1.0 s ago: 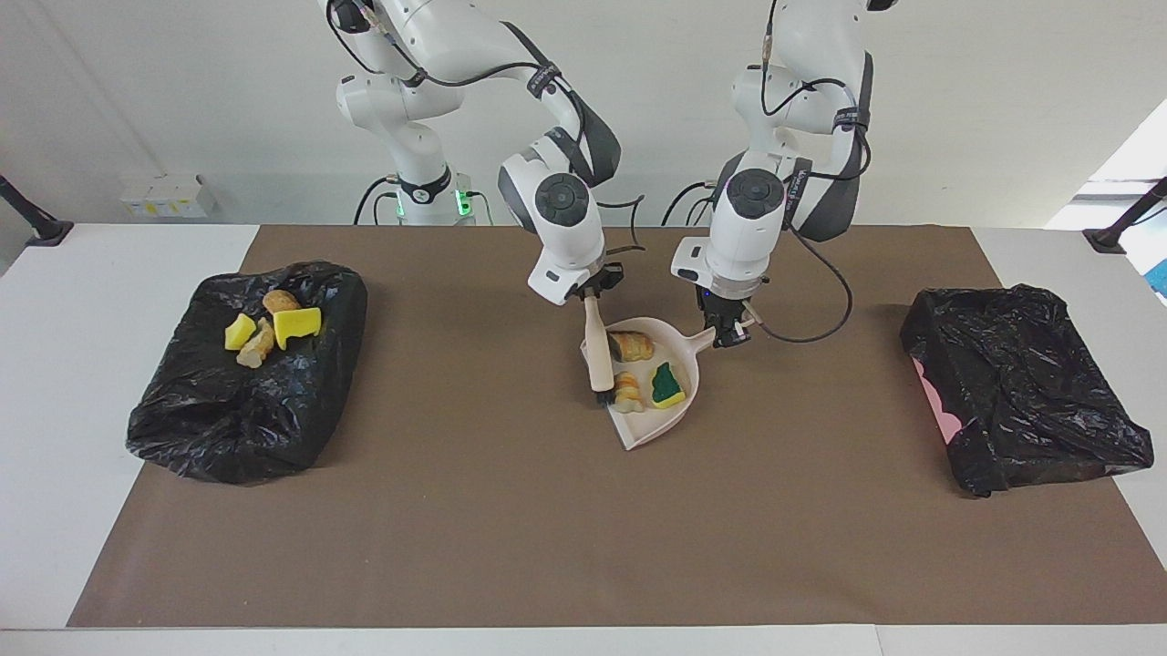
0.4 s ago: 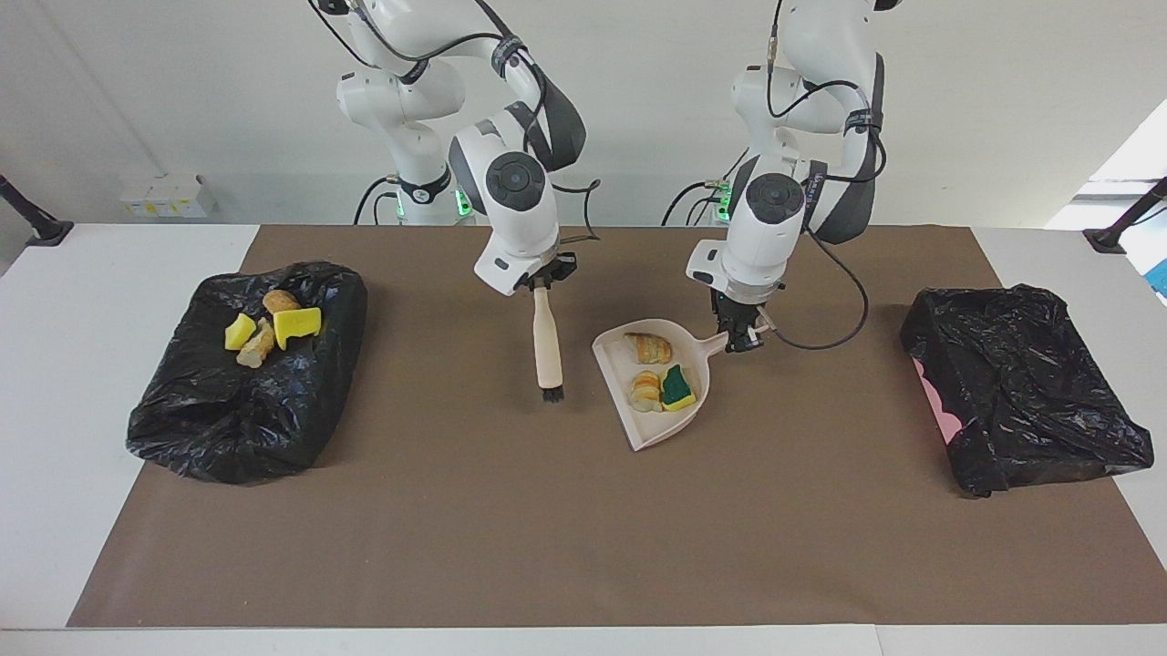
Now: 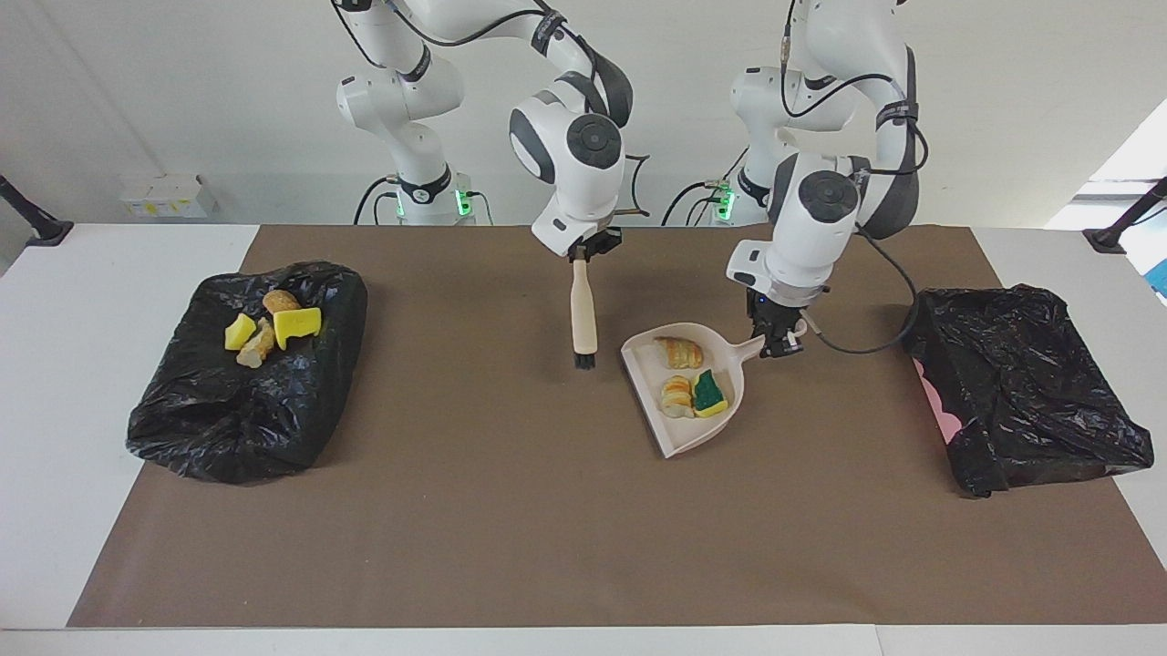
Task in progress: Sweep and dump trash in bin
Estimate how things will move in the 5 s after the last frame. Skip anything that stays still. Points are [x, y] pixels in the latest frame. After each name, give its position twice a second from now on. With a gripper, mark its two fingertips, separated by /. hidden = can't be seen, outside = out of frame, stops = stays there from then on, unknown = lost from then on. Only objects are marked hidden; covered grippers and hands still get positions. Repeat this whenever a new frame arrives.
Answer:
beige hand brush: [582, 310] [611, 293] [627, 286] stops
pale pink dustpan: [687, 384] [798, 377] [924, 353] [1031, 329] [1078, 328] [1103, 326] [1117, 318] [1119, 312] [1105, 306] [1021, 330] [970, 347]
oblong croissant piece: [678, 352] [775, 343] [887, 323] [983, 302] [1017, 304] [1010, 332] [1002, 350] [1001, 350] [1001, 350] hidden hidden
round pastry piece: [677, 395] [791, 389] [920, 367] [1024, 343] [1050, 344] [1015, 361] [988, 370] [988, 370] [988, 370] [988, 370] hidden
green and yellow sponge: [709, 394] [824, 381] [953, 355] [1062, 331] [1099, 333] [1113, 336] [1114, 338] [1098, 345] [1041, 377] hidden [1041, 377]
robot's left gripper: [755, 342]/[763, 356] [869, 321]/[882, 335] [984, 288]/[1003, 299] [1109, 250]/[1130, 260] [1159, 255]/outside outside outside outside outside [1094, 245]/[1114, 257] [945, 289]/[966, 298]
robot's right gripper: [571, 261]/[584, 261] [608, 241]/[620, 241] [620, 250]/[632, 249] [611, 241]/[649, 240] [589, 244]/[640, 244] [514, 267]/[571, 264] [405, 279]/[469, 274] [361, 265]/[428, 262] [261, 238]/[331, 242] [248, 223]/[313, 229] [258, 220]/[323, 225]

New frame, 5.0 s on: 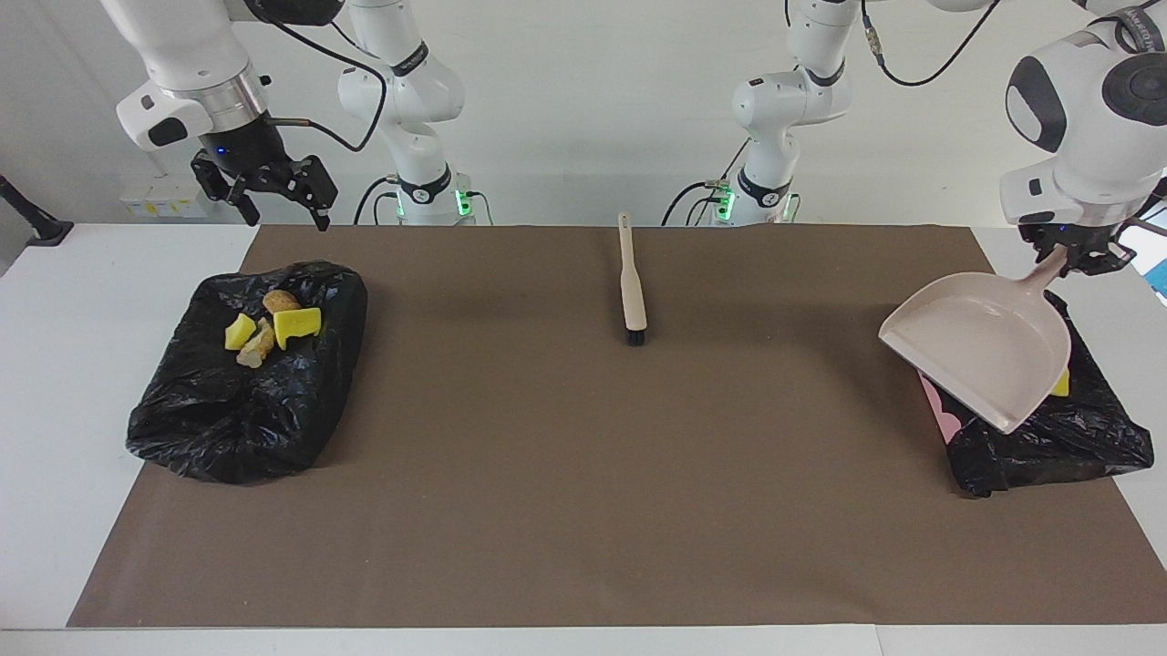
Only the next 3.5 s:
pale pink dustpan: [981, 343] [858, 393] [683, 467] [667, 475] stops
robot's left gripper: [959, 286]/[981, 295] [814, 331]/[834, 336] [668, 389]/[686, 390] [650, 400]/[667, 400] [646, 398]/[672, 398] [695, 365]/[753, 367] [833, 280]/[900, 287] [893, 214]/[962, 222]

